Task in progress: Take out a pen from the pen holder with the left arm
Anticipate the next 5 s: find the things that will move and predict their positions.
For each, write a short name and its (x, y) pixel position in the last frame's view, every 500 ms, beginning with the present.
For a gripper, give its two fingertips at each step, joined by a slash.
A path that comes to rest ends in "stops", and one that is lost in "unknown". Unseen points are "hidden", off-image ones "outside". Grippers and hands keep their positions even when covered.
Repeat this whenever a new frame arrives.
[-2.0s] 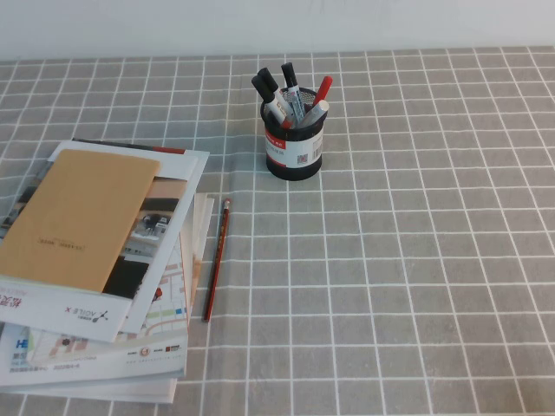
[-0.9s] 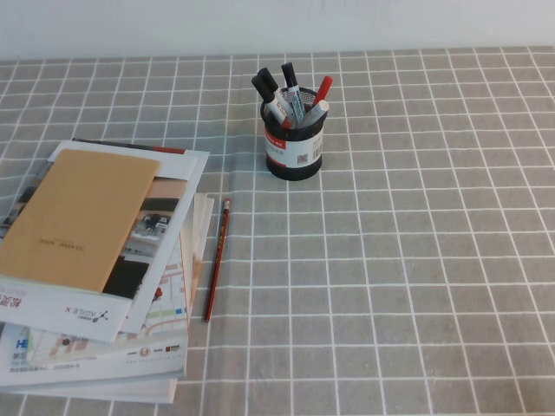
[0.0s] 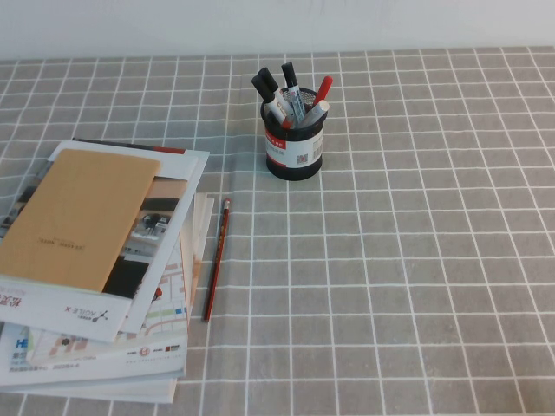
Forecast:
black robot gripper: outside outside (193, 141)/(188, 107) (239, 152)/(228, 122) (286, 162)/(268, 137) (298, 155)/(279, 133) (301, 143)/(284, 123) (297, 129)/(283, 114) (291, 114)/(281, 106) (274, 40)/(262, 26) (282, 33)/(261, 19)

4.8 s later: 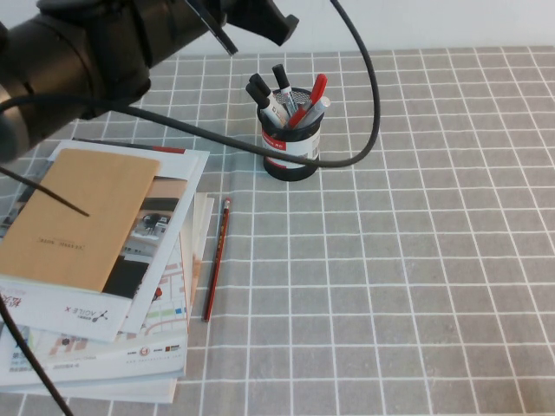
black robot gripper: (272, 12)/(253, 0) (297, 65)/(274, 47) (316, 111)/(286, 88) (317, 127)/(289, 103) (311, 125)/(297, 111) (308, 121)/(299, 112) (304, 99)/(296, 91) (308, 99)/(287, 82) (312, 113)/(288, 93) (311, 120)/(297, 107) (310, 124)/(302, 115)

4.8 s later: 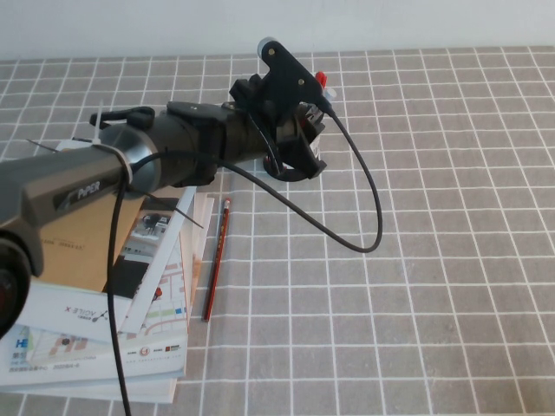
red retractable pen: hidden hidden hidden hidden hidden (538, 208) (348, 311) (221, 324) (232, 270) (238, 260) (237, 264)
black robot gripper: (310, 124)/(302, 115) outside outside outside outside (539, 184)/(532, 170) (372, 280)/(364, 272) (245, 280)/(234, 277) (245, 224)/(233, 223) (251, 218)/(239, 218) (249, 223)/(236, 223)

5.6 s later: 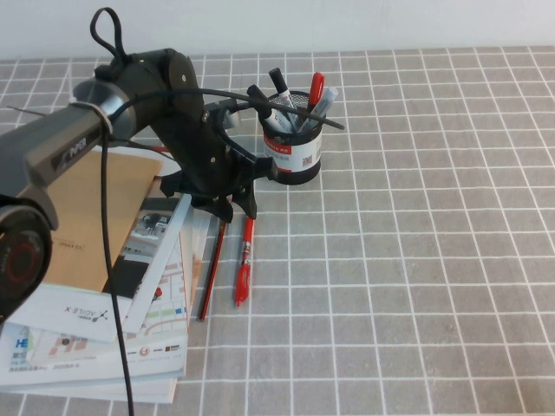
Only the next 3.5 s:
black robot gripper: (253, 218)/(228, 222) (204, 108)/(179, 103) (183, 227)/(172, 217) outside outside outside outside outside

